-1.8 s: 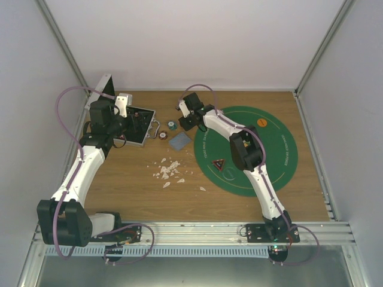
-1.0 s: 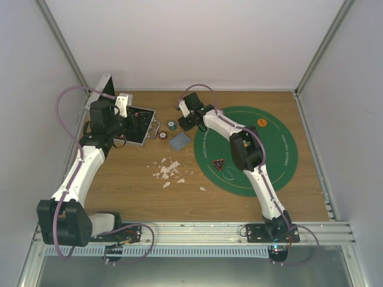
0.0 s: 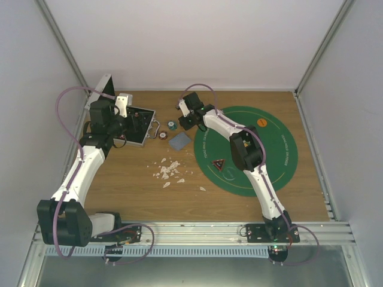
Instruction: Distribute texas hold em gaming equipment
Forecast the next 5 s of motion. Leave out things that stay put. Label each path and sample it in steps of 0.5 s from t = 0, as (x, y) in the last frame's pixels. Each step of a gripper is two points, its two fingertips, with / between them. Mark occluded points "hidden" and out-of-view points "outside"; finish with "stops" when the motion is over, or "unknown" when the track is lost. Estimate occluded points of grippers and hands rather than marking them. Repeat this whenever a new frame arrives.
robot's right gripper: (181, 124)/(187, 120) (181, 118)/(187, 113) (209, 122)/(216, 119) (260, 117)/(268, 118) (271, 122)/(279, 123) (270, 116)/(278, 118) (268, 119)/(277, 120) (267, 116)/(279, 118) (226, 105)/(241, 103) (186, 122)/(200, 116) (180, 124)/(192, 118)

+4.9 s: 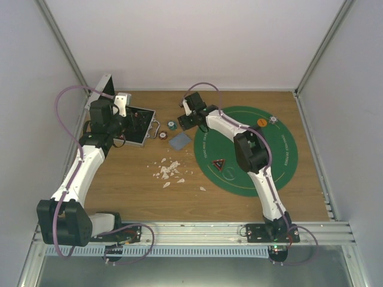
robot's right gripper: (180, 124)/(193, 118) (180, 128)/(191, 122) (181, 127)/(190, 122) (180, 127)/(188, 122) (180, 127)/(187, 123) (181, 126)/(188, 123) (183, 126)/(190, 123) (185, 123)/(192, 120) (201, 138)/(209, 135) (204, 158)/(211, 155) (201, 169)/(209, 166)

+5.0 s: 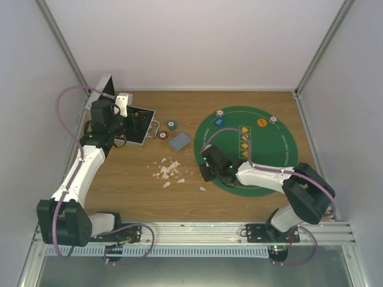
robot's right gripper: (201, 169)/(209, 166) (204, 171)/(212, 168) (204, 171)/(212, 168) (202, 170)/(212, 165) (189, 139)/(204, 132) (171, 128)/(184, 120) (164, 126)/(176, 118) (166, 128)/(178, 121) (168, 127)/(177, 121) stops

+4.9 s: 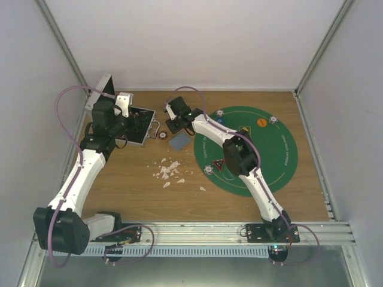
robot's right gripper: (169, 126)/(176, 121) (169, 126)/(177, 121) (169, 126)/(175, 122) (168, 119)/(175, 115) (199, 112)/(206, 109) (203, 116)/(210, 113) (206, 116)/(213, 114) (206, 117)/(213, 114) (207, 119)/(214, 116) (207, 120)/(215, 117) (203, 119)/(214, 115)

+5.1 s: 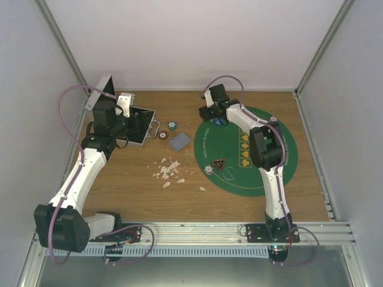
robot's right gripper: (200, 115)/(211, 111) (169, 121)/(181, 113) (167, 125)/(180, 117) (167, 127)/(178, 120) (168, 127)/(178, 120) (169, 128)/(177, 123) (169, 127)/(176, 122) (169, 127)/(176, 122) (169, 126)/(175, 122) (174, 122)/(181, 118) (234, 124)/(242, 123)

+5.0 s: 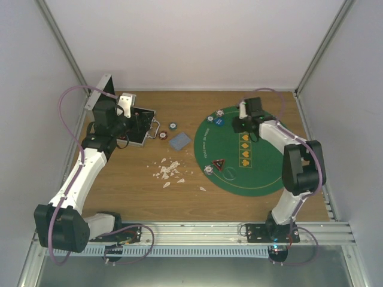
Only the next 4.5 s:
robot's right gripper: (233, 124)/(241, 123) (271, 131)/(280, 133) (274, 130)/(282, 133) (274, 128)/(282, 130) (274, 126)/(283, 128) (271, 128)/(283, 131) (243, 111)/(257, 110) (184, 121)/(197, 115) (169, 124)/(181, 117) (168, 128)/(180, 121)

